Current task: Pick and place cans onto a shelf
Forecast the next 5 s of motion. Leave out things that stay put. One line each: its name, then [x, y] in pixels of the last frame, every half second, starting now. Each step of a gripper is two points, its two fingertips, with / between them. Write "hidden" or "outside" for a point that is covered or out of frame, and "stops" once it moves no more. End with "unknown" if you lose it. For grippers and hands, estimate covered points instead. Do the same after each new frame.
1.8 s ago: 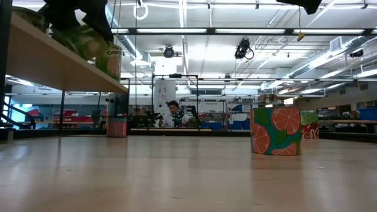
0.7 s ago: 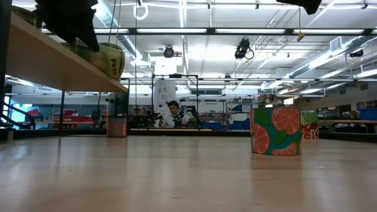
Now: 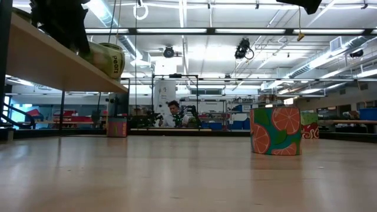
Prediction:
green pears can: [99, 61] [99, 61] [100, 59] [101, 58] [121, 74] [166, 101] [245, 126] [258, 126] [261, 126] [245, 126] [227, 126]
teal can with orange slice pattern: [276, 131] [276, 131] [276, 131] [276, 131] [276, 131] [279, 131] [295, 131] [309, 131] [317, 131] stops
robot's left gripper: [76, 54]/[88, 54] [77, 53]/[90, 53] [77, 53]/[90, 53] [85, 45]/[97, 41] [94, 44]/[110, 32] [109, 45]/[126, 30] [121, 35]/[139, 15] [144, 15]/outside [171, 13]/outside [179, 55]/[206, 19] [200, 82]/[235, 55]
robot's right gripper: outside outside outside outside outside outside outside outside/[250, 1] [251, 44]/[273, 79] [244, 83]/[276, 110] [274, 64]/[301, 88]

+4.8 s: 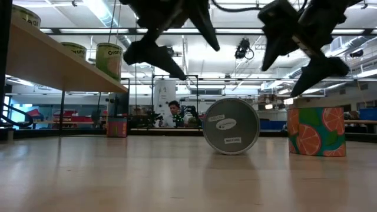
green pears can: [231, 126] [220, 126] [210, 126] [215, 126] [212, 126] [198, 80] [164, 13] [112, 2] [98, 2] stops
green pears can: [21, 29] [22, 29] [23, 28] [28, 28] [33, 27] stops
robot's left gripper: [189, 80]/[222, 51] [198, 87]/[233, 65] [193, 106]/[229, 89] [202, 127]/[240, 112] [213, 146]/[252, 132] [216, 124]/[247, 111] [172, 18]/[195, 1] outside [111, 2]/outside outside outside
robot's right gripper: [264, 72]/[293, 96] [275, 65]/[301, 89] [273, 72]/[300, 94] [265, 78]/[292, 100] [257, 80]/[284, 105] [262, 67]/[285, 94] outside/[238, 33] outside outside outside outside

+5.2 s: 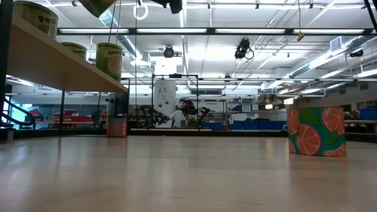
green pears can: [99, 1] [110, 10] [120, 19] [123, 22] [108, 9] [95, 4] [87, 25] [78, 27] [64, 15] [55, 4] [64, 4]
robot's left gripper: outside outside [133, 14]/[150, 4] [138, 20]/[150, 14] [122, 7]/outside [104, 1]/outside [96, 23]/[112, 20] [87, 29]/[103, 26] [80, 14]/[91, 3] outside outside
robot's right gripper: outside outside/[132, 2] outside/[141, 15] outside/[141, 20] outside outside outside outside outside stops

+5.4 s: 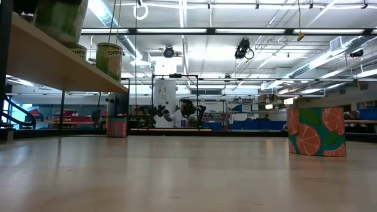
green pears can: [59, 19] [51, 18] [43, 17] [35, 16] [39, 19] [55, 28] [67, 34] [74, 37] [78, 40] stops
green pears can: [29, 34] hidden hidden hidden hidden [37, 39] stops
robot's left gripper: [75, 17]/[80, 3] [68, 31]/[73, 22] [61, 28]/[62, 21] [43, 37]/[35, 21] [42, 47]/[19, 30] [59, 40]/[44, 26] [73, 44]/[60, 36] [79, 48]/[60, 40] [81, 53]/[65, 44] [78, 42]/[63, 30] [71, 9]/outside

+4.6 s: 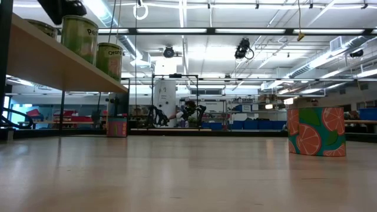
green pears can: [38, 40] [38, 40] [38, 40] [37, 39] [35, 38] [33, 37] [32, 37] stops
robot's left gripper: [74, 38]/[59, 25] [64, 3]/outside outside [46, 28]/[46, 28] [47, 26]/[47, 26] [40, 20]/[40, 20] [43, 16]/[43, 16] [43, 21]/[43, 21] [45, 23]/[45, 23] [48, 26]/[48, 26] outside

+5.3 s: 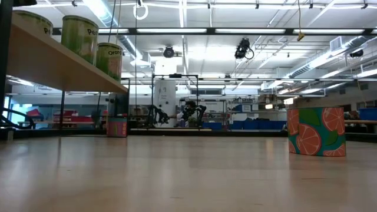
teal can with orange slice pattern: [316, 131] [316, 131] [316, 131] [316, 131] [316, 131] [316, 131] [308, 132] [286, 131] [265, 131] [260, 131] [260, 131]
robot's left gripper: outside [20, 14]/[20, 13] [28, 22]/[28, 22] outside outside outside outside outside [182, 13]/outside [213, 51]/[234, 13] [246, 89]/[275, 75]
robot's right gripper: outside outside outside outside [254, 23]/[260, 45] [359, 84]/[328, 92] [321, 116]/[289, 121] [321, 85]/[291, 95] [276, 95]/[258, 103] [304, 51]/[286, 69] [314, 38]/[298, 59]

